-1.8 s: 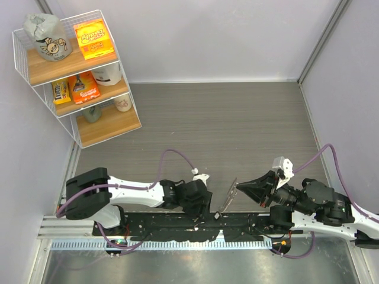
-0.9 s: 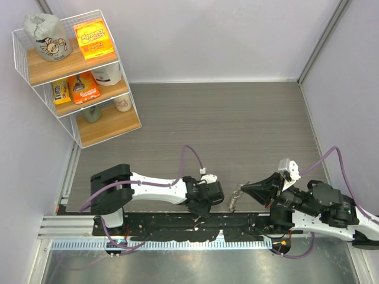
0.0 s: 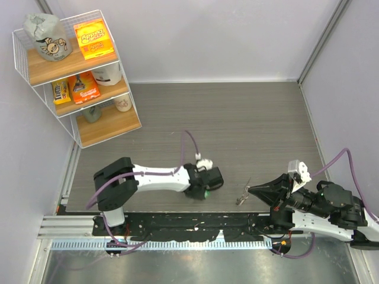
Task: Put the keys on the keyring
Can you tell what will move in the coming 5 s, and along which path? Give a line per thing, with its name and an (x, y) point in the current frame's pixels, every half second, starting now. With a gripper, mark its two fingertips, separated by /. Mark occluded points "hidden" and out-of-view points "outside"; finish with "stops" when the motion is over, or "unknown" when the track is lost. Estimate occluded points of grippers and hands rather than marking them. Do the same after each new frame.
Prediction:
metal keyring plate with rings: (245, 191) (240, 198) (238, 195) (238, 192) (233, 197) (236, 194) (236, 194) (232, 198) stops
key with green tag: (205, 194) hidden hidden (176, 153) (176, 153) (174, 153) (174, 153) (175, 153) hidden hidden hidden
key with black tag: (239, 202) (230, 214) (228, 211) (234, 202) (223, 211) (227, 211) (230, 207) (222, 213) (222, 212) stops
robot's left gripper: (193, 195)/(197, 196) (176, 165)/(178, 166) (170, 150)/(182, 153) (174, 144)/(186, 145) (175, 148)/(185, 149) (174, 150)/(183, 150) (175, 150)/(181, 150) (176, 152)/(176, 152) (176, 153)/(176, 153) (170, 152)/(179, 153) (172, 154)/(180, 155)
robot's right gripper: (248, 189)/(248, 189) (248, 189)/(248, 189) (242, 187)/(242, 187) (241, 187)/(241, 186) (241, 187)/(241, 187) (240, 188)/(240, 188) (239, 188)/(239, 188) (239, 189)/(239, 189) (236, 189)/(236, 189) stops

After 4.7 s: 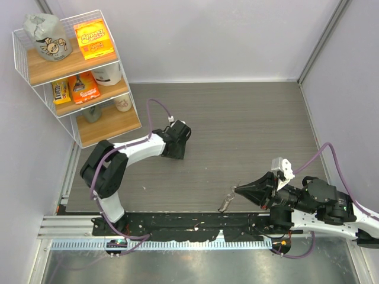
metal keyring plate with rings: (229, 197) (230, 196) (231, 196) (229, 197) (230, 196) (225, 199) (220, 208) (215, 202) (209, 178) (206, 160) (206, 159)
key with green tag: hidden hidden hidden hidden (178, 155) (181, 154) (192, 166) (195, 172) (195, 172) (196, 171) (199, 164)
key with black tag: (221, 211) (224, 209) (228, 208) (220, 209) (227, 209) (219, 213) (215, 222) (210, 217) (205, 195) (200, 176) (199, 174)
robot's left gripper: (170, 155)/(179, 157) (173, 154)/(180, 155) (173, 154)/(178, 154) (175, 154)/(175, 154) (174, 153)/(174, 153) (181, 149)/(181, 149) (193, 161)/(193, 161) (192, 173)/(192, 173) (192, 170)/(192, 170) (194, 166)/(194, 166) (197, 158)/(197, 158)
robot's right gripper: (234, 189)/(234, 189) (234, 189)/(234, 189) (234, 189)/(234, 189) (234, 189)/(234, 189) (233, 189)/(233, 189) (229, 190)/(229, 190) (224, 199)/(224, 198) (216, 200)/(216, 200) (208, 170)/(208, 170) (206, 149)/(207, 149) (205, 150)/(205, 150)

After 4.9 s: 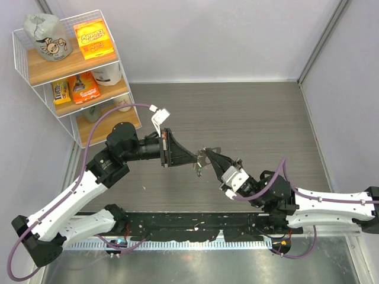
metal keyring plate with rings: (206, 159) (204, 165) (203, 165) (202, 166) (201, 166) (199, 164) (200, 162) (204, 161) (210, 161) (229, 161) (219, 176)
key with green tag: (198, 164) (200, 166) (199, 165) (197, 165) (195, 164) (194, 163) (195, 161) (198, 158) (203, 158) (224, 160) (224, 176)
key with black tag: (199, 173) (200, 180) (196, 179) (194, 178) (196, 179) (191, 175) (193, 175) (200, 178) (207, 180) (222, 177) (208, 187)
robot's left gripper: (197, 158)/(197, 158) (197, 156)/(197, 156) (196, 155)/(196, 155) (195, 155)/(195, 155) (195, 156)/(195, 156) (196, 158)/(196, 158) (195, 154)/(196, 158) (195, 154)/(197, 159) (193, 153)/(195, 158) (190, 150)/(191, 159) (199, 151)/(195, 164)
robot's right gripper: (205, 149)/(205, 149) (205, 154)/(205, 154) (204, 156)/(204, 156) (201, 158)/(202, 157) (199, 157)/(199, 157) (196, 154)/(196, 154) (196, 150)/(196, 150) (200, 146)/(200, 146) (204, 148)/(205, 148) (229, 150)/(229, 150) (227, 165)/(227, 165)

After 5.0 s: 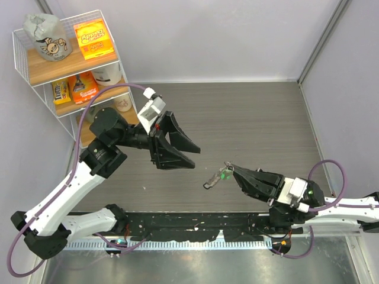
metal keyring plate with rings: (220, 176) (212, 183) (208, 183) (203, 184) (199, 184) (198, 183) (198, 183) (200, 180) (199, 182) (197, 179) (196, 180)
key with green tag: (224, 175) (214, 183) (213, 183) (207, 183) (204, 183) stops
key with black tag: (207, 186) (215, 206) (209, 204) (205, 205) (202, 205) (199, 204) (197, 202) (200, 201) (198, 202) (194, 195) (193, 196)
robot's left gripper: (200, 151)/(195, 165) (202, 164)/(194, 179) (201, 163)/(195, 178) (202, 164)/(196, 178) (201, 167)/(197, 176) (200, 169)/(198, 175) (201, 168)/(198, 175) (200, 165)/(196, 175) (198, 165)/(195, 173) stops
robot's right gripper: (227, 166)/(227, 165) (212, 171)/(212, 171) (208, 173)/(208, 172) (204, 172)/(204, 172) (201, 172)/(201, 171) (198, 172)/(198, 171) (198, 171)/(198, 171) (201, 170)/(202, 170) (201, 170)/(201, 170) (201, 170)/(201, 170) (198, 171)/(199, 171)

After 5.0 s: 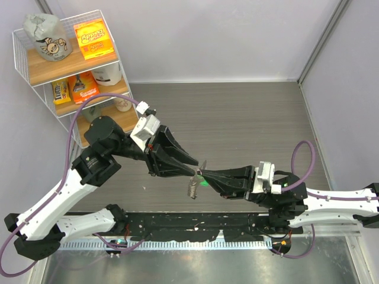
metal keyring plate with rings: (195, 180) (196, 182) (196, 181) (195, 180) (195, 180) (195, 181) (194, 180) (196, 175) (195, 170) (192, 167) (190, 164)
key with green tag: (203, 182) (203, 182) (201, 182) (201, 181) (201, 181) (200, 181) (200, 181) (203, 171) (201, 165) (197, 160) (193, 156)
key with black tag: (193, 196) (197, 202) (198, 201) (195, 198) (193, 198) (194, 201) (192, 198) (196, 196) (192, 187) (189, 183) (187, 178)
robot's left gripper: (197, 164)/(195, 173) (197, 164)/(195, 172) (197, 165)/(195, 172) (197, 166)/(195, 172) (196, 166)/(195, 171) (196, 168)/(195, 170) (196, 167)/(196, 168) (196, 162)/(196, 163) (195, 153)/(195, 153) (191, 148)/(192, 148) (190, 149)/(190, 149)
robot's right gripper: (198, 171)/(198, 171) (199, 171)/(199, 171) (198, 170)/(198, 169) (197, 169)/(197, 169) (197, 170)/(197, 169) (197, 170)/(197, 170) (197, 170)/(197, 169) (212, 167)/(213, 162) (208, 163)/(211, 154) (194, 159)/(199, 151) (195, 156)/(200, 149)

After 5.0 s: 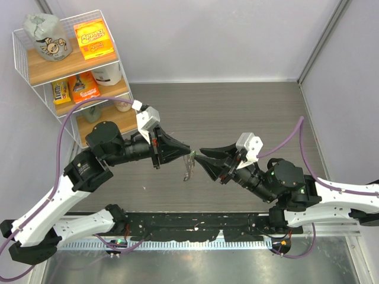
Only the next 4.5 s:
metal keyring plate with rings: (189, 164) (190, 165) (189, 164) (188, 167) (193, 180) (195, 185) (195, 185) (195, 185) (196, 182) (201, 167)
key with green tag: (193, 156) (193, 159) (193, 161) (192, 162) (194, 171) (195, 173) (195, 173) (195, 173) (195, 173) hidden
key with black tag: (187, 177) (189, 182) (187, 181) (185, 184) (182, 198) (181, 196) (181, 196) (181, 196) (183, 194) (196, 182)
robot's left gripper: (190, 149)/(190, 149) (190, 149)/(190, 149) (189, 150)/(189, 150) (187, 151)/(187, 151) (185, 151)/(185, 151) (184, 152)/(184, 152) (179, 158)/(186, 164) (167, 164)/(176, 170) (164, 165)/(174, 171) (163, 165)/(173, 171)
robot's right gripper: (195, 156)/(200, 149) (193, 153)/(198, 148) (193, 149)/(194, 147) (194, 148)/(194, 148) (194, 152)/(196, 149) (204, 154)/(210, 147) (208, 152)/(219, 147) (203, 159)/(212, 157) (206, 164)/(206, 164) (207, 152)/(207, 152)

